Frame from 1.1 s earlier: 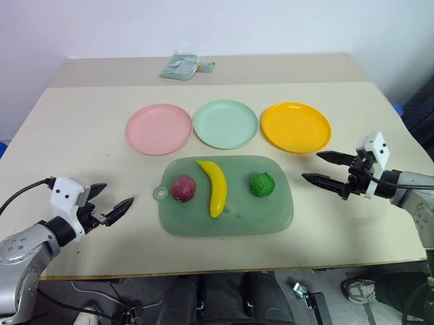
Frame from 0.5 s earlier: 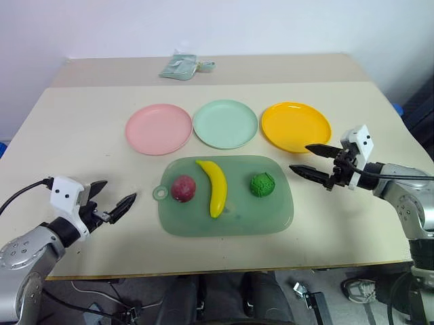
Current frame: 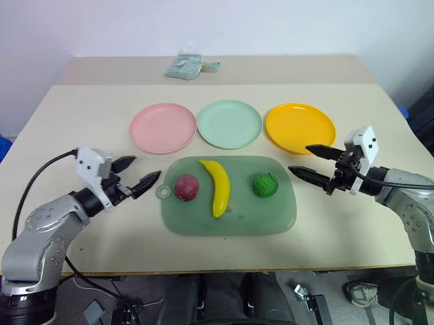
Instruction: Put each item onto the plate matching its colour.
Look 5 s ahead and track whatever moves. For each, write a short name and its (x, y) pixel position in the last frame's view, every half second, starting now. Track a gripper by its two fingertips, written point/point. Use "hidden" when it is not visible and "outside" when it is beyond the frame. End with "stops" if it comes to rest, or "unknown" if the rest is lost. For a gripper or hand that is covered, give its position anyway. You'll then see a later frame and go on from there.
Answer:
dark red round fruit: (186, 188) (186, 188) (179, 172) (154, 123) (157, 127) (156, 128) (155, 130) (155, 130) (148, 132) (147, 132) (153, 131)
yellow banana: (220, 186) (220, 186) (221, 185) (225, 185) (223, 185) (222, 185) (220, 186) (234, 146) (269, 122) (296, 126) (308, 131)
left gripper: (136, 157)/(161, 171) (186, 171)/(201, 195) (176, 162)/(190, 178) (146, 117)/(165, 123) (143, 121)/(167, 126) (151, 152)/(172, 168) (159, 183)/(178, 209) (164, 181)/(183, 207) (181, 180)/(199, 207) (191, 181)/(209, 210) (192, 182)/(209, 211)
right gripper: (304, 147)/(288, 167) (283, 186)/(272, 217) (277, 182)/(265, 213) (267, 168)/(252, 196) (261, 164)/(246, 190) (239, 163)/(226, 186) (217, 162)/(207, 181) (226, 128)/(222, 140) (263, 100)/(258, 115) (278, 121)/(272, 140) (272, 157)/(264, 182)

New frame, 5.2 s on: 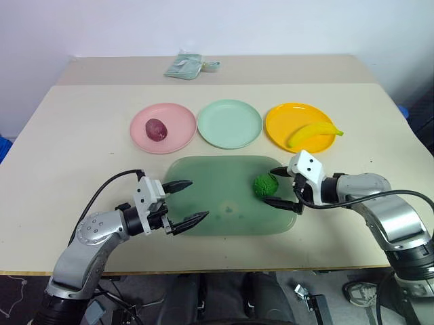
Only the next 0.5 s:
green toy cabbage: (265, 186) (238, 139)
left gripper: (193, 182)/(210, 212) (184, 173)/(203, 200)
right gripper: (269, 171)/(261, 199) (240, 130)/(233, 148)

